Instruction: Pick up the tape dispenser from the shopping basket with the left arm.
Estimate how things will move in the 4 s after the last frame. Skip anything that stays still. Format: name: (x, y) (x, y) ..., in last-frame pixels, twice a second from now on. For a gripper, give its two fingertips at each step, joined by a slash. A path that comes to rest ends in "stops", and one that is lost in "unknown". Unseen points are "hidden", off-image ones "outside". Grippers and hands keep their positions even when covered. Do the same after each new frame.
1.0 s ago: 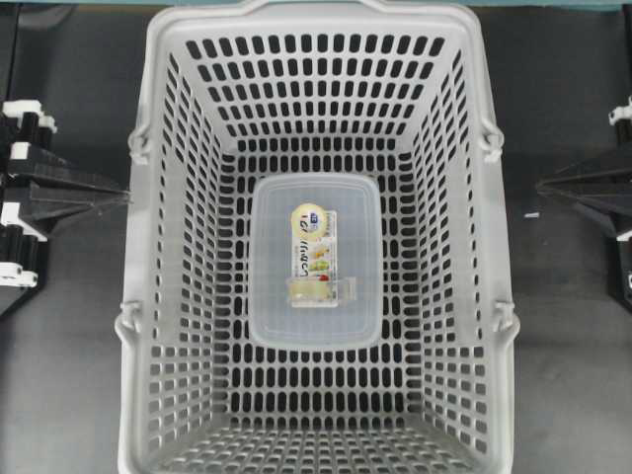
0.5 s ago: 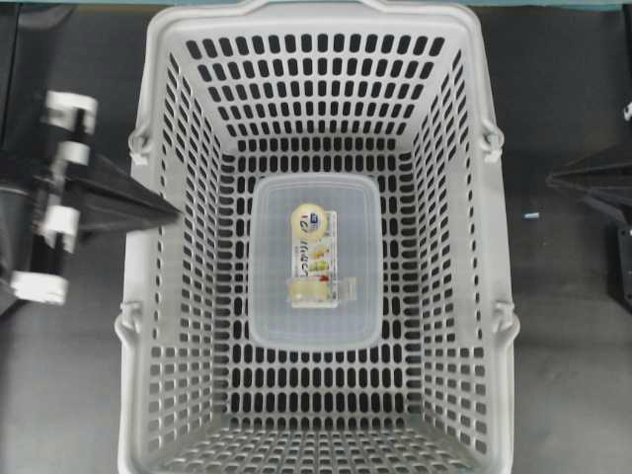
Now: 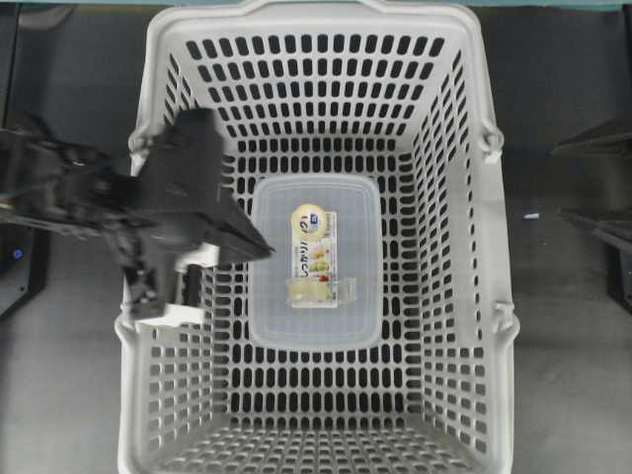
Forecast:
clear tape dispenser: (321, 290) (321, 290) (321, 290) (327, 285) (332, 259) (332, 256) (332, 261) stops
left gripper: (274, 249)/(272, 255) (304, 256)/(308, 313) (311, 264)/(312, 320) (316, 271)/(316, 301) (317, 248)/(317, 272) (317, 245)/(317, 269) (317, 250)/(317, 273) stops

